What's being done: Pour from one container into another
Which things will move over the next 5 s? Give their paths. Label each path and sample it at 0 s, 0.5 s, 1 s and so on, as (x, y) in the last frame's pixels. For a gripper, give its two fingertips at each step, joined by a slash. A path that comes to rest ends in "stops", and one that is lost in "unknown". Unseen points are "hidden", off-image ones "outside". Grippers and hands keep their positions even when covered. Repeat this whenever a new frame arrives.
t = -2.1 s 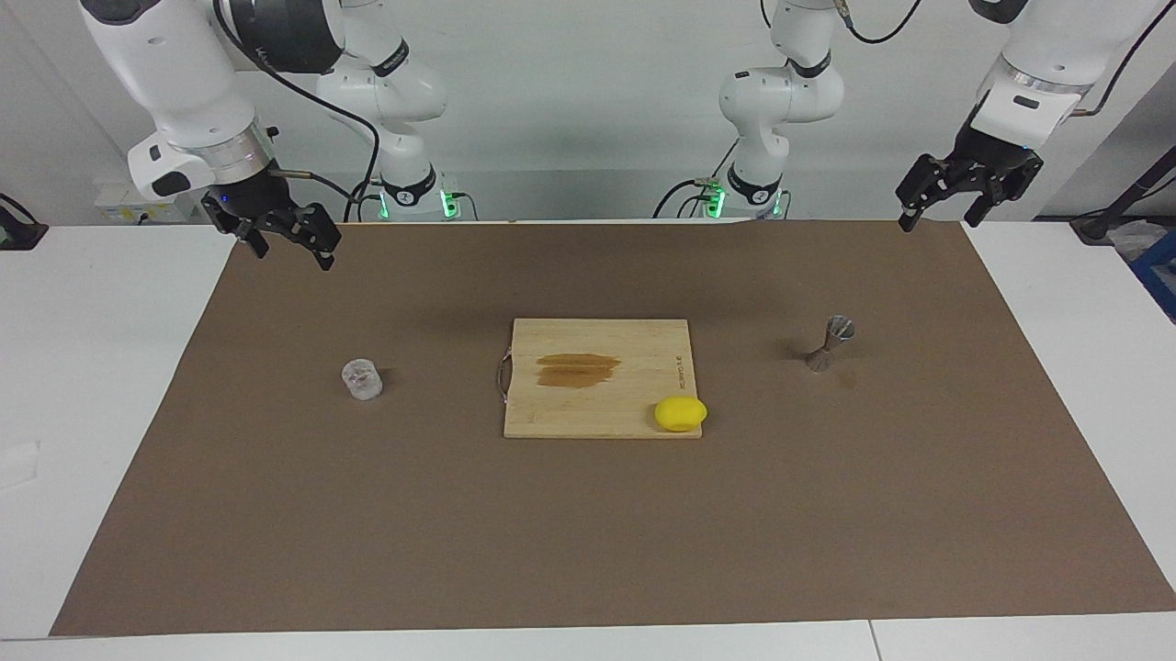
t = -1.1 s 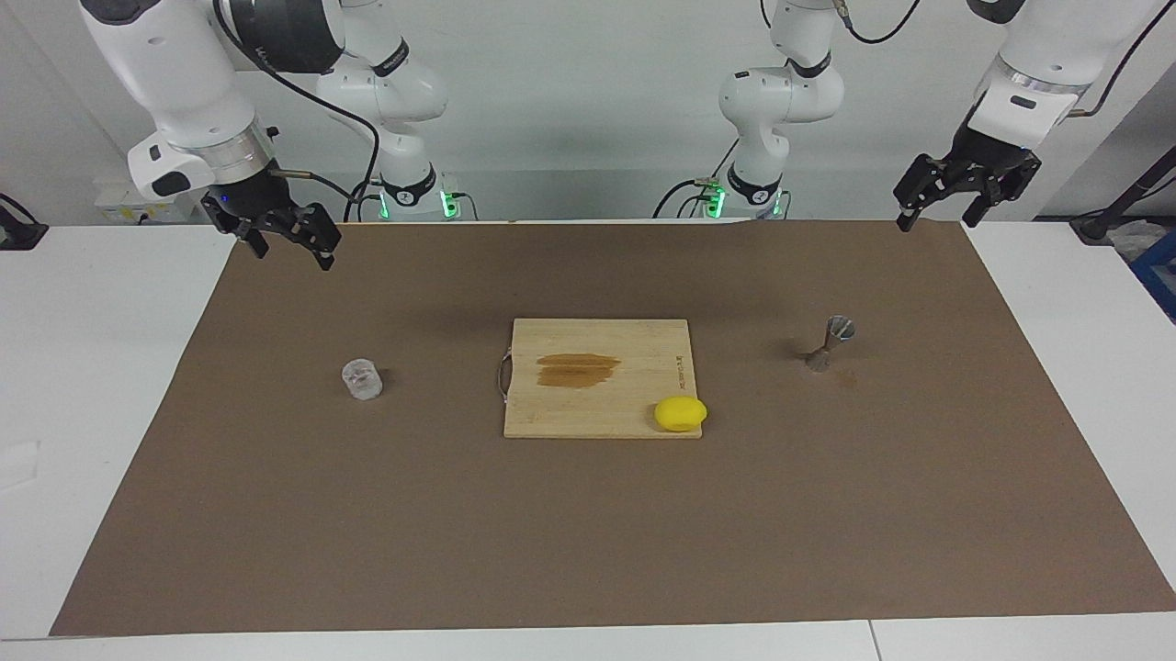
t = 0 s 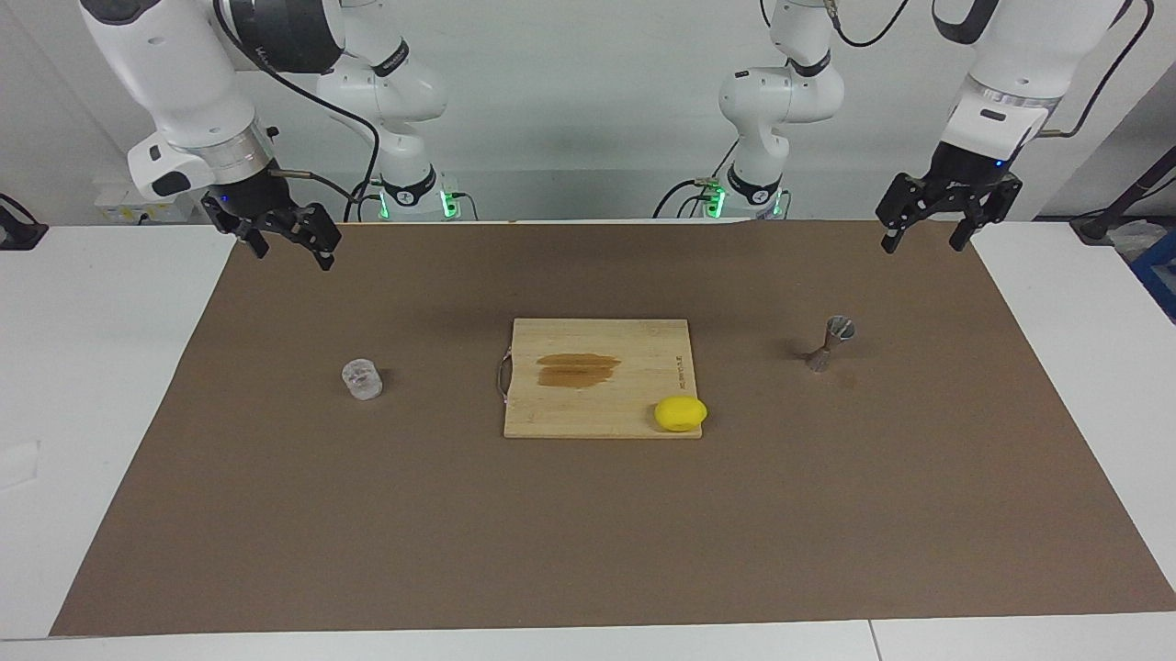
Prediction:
robot's left gripper: (895, 242)/(958, 240) (852, 276)/(912, 275) (853, 293)/(911, 292) (844, 300)/(906, 304) (811, 295)/(872, 303) (833, 273)/(891, 292) (894, 272)/(946, 304) (905, 297)/(950, 337) (900, 310)/(941, 353) (871, 313)/(909, 352) (844, 311)/(876, 349)

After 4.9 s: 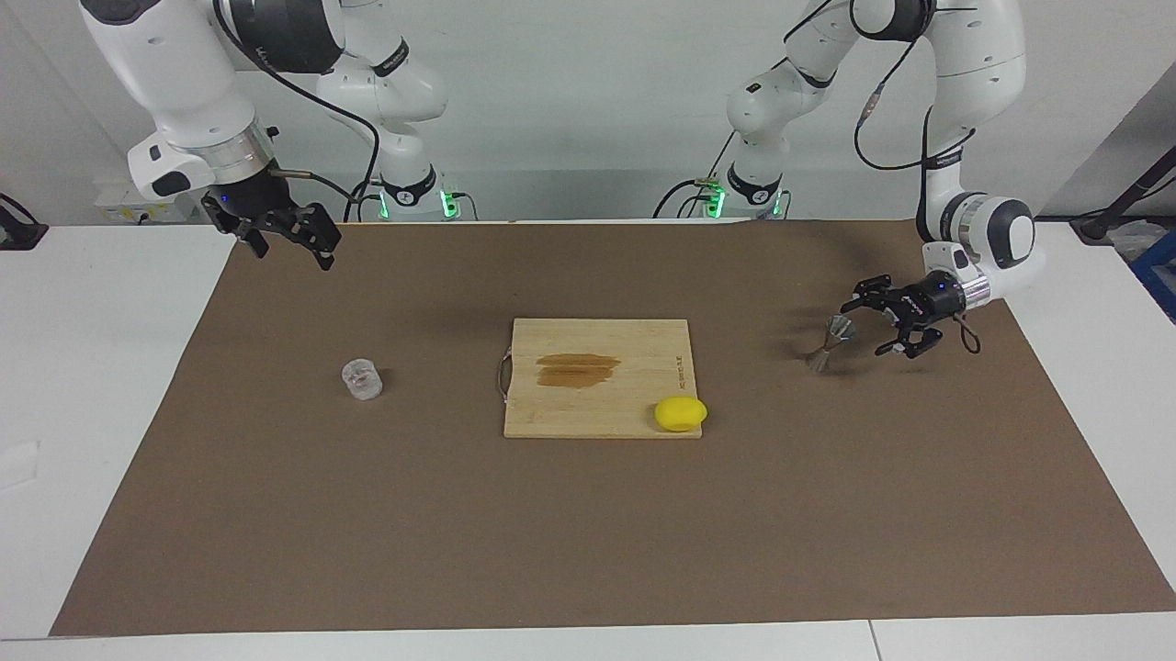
metal jigger: (829, 343) (829, 343) (829, 343) (829, 343) (827, 344) (816, 346) (776, 347) (674, 347) (599, 347) (570, 349) (565, 352)
robot's left gripper: (848, 313)/(881, 351) (836, 312)/(867, 350) (827, 312)/(856, 351) (826, 312)/(855, 350) (823, 323)/(839, 344) (814, 323)/(829, 345) (760, 318)/(771, 342) (669, 321)/(679, 346) (579, 323)/(589, 348) (551, 329)/(563, 354) (546, 332)/(558, 355)

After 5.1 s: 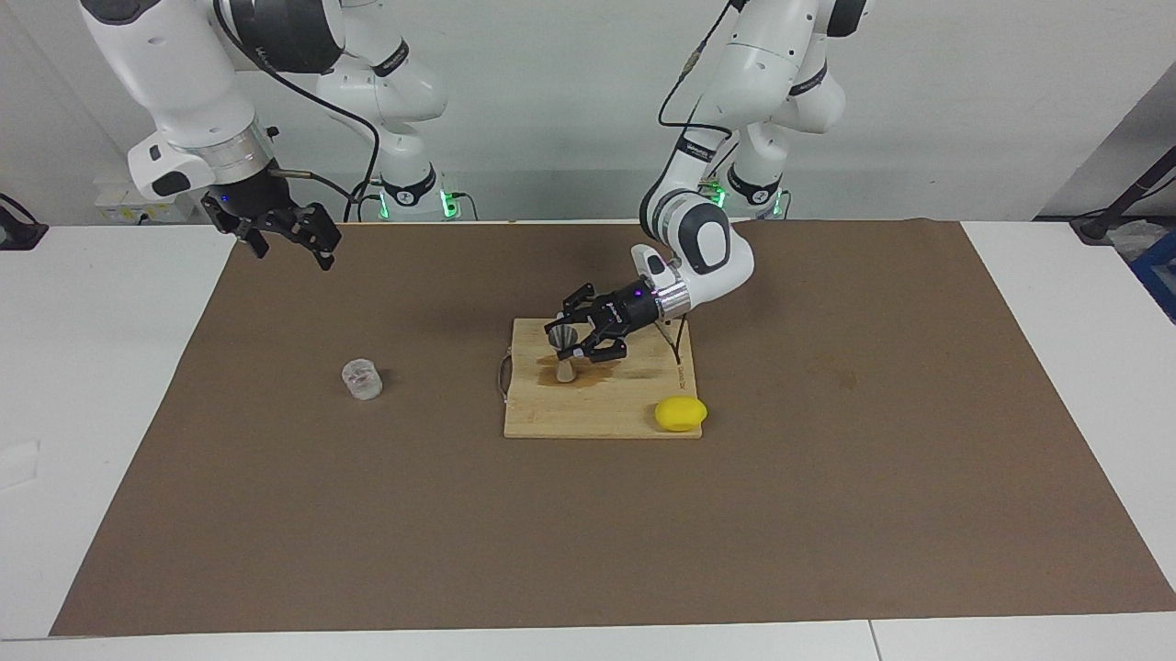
robot's left gripper: (547, 333)/(559, 356) (552, 338)/(565, 362) (560, 332)/(584, 372) (586, 341)/(611, 381) (638, 331)/(660, 367) (719, 314)/(733, 345) (811, 276)/(820, 312) (855, 253)/(863, 296) (885, 220)/(908, 268) (882, 203)/(925, 249) (878, 216)/(931, 237)
robot's right gripper: (265, 253)/(326, 264) (265, 253)/(326, 264) (265, 253)/(326, 264) (265, 253)/(326, 264) (275, 246)/(336, 257) (307, 256)/(362, 265) (305, 305)/(344, 326) (290, 346)/(295, 386) (321, 362)/(309, 407) (348, 363)/(340, 406) (363, 364)/(354, 405)

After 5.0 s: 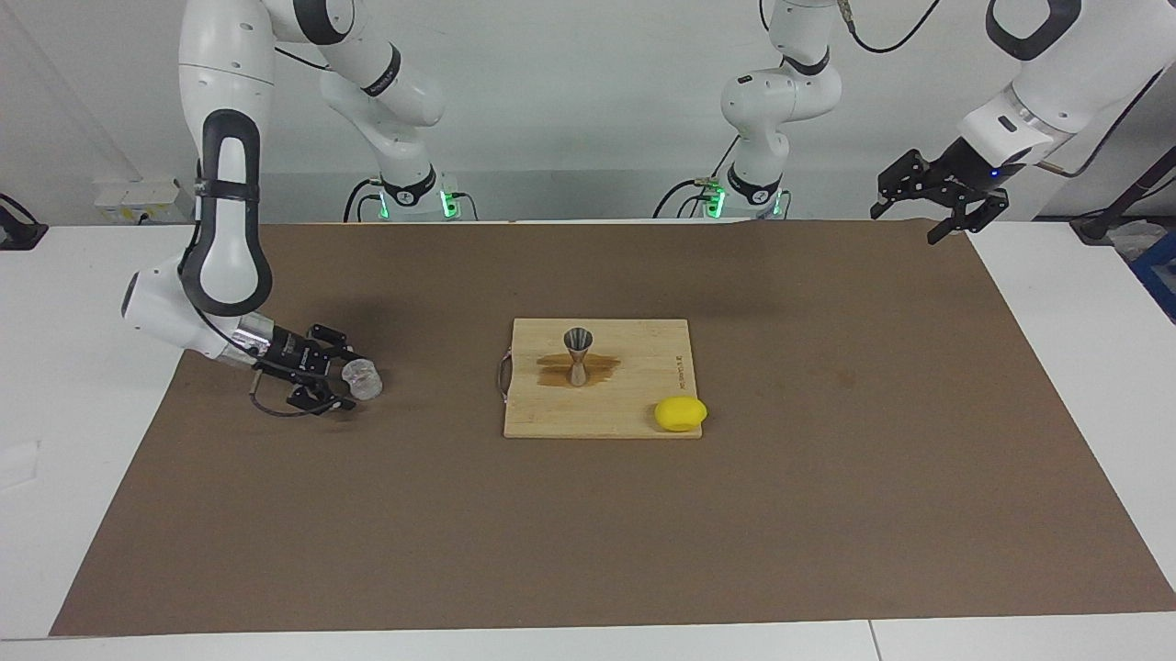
small clear cup: (362, 378) (362, 379) (367, 379) (400, 365) (462, 352) (532, 346) (546, 350) (548, 343) (548, 342) (540, 347) (518, 352)
robot's left gripper: (878, 216)/(931, 237) (884, 230)/(945, 237) (887, 230)/(948, 237) (889, 231)/(950, 237) (883, 235)/(944, 238) (871, 234)/(932, 238) (875, 239)/(936, 243) (880, 244)/(943, 248) stops
robot's right gripper: (363, 364)/(354, 405) (373, 368)/(366, 405) (375, 375)/(371, 397) (432, 353)/(430, 377) (497, 347)/(496, 372) (541, 346)/(542, 370) (550, 342)/(557, 365) (546, 336)/(556, 358) (545, 337)/(557, 357) (546, 337)/(553, 359) (521, 348)/(525, 372)

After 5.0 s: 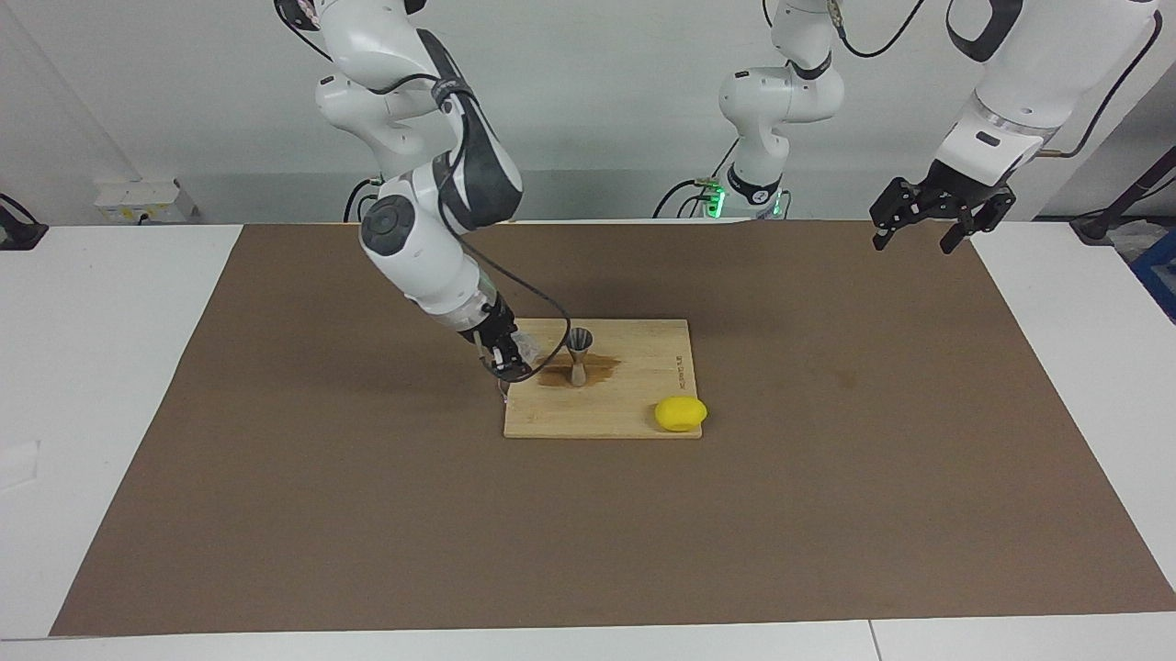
small clear cup: (518, 353) (433, 368) (378, 376) (368, 378) stops
robot's right gripper: (520, 348)/(525, 372) (442, 365)/(444, 388) (390, 369)/(389, 392) (379, 371)/(378, 394) (363, 358)/(359, 395) (342, 340)/(341, 379) (358, 319)/(385, 350) (327, 313)/(378, 326) (277, 280)/(336, 294) stops

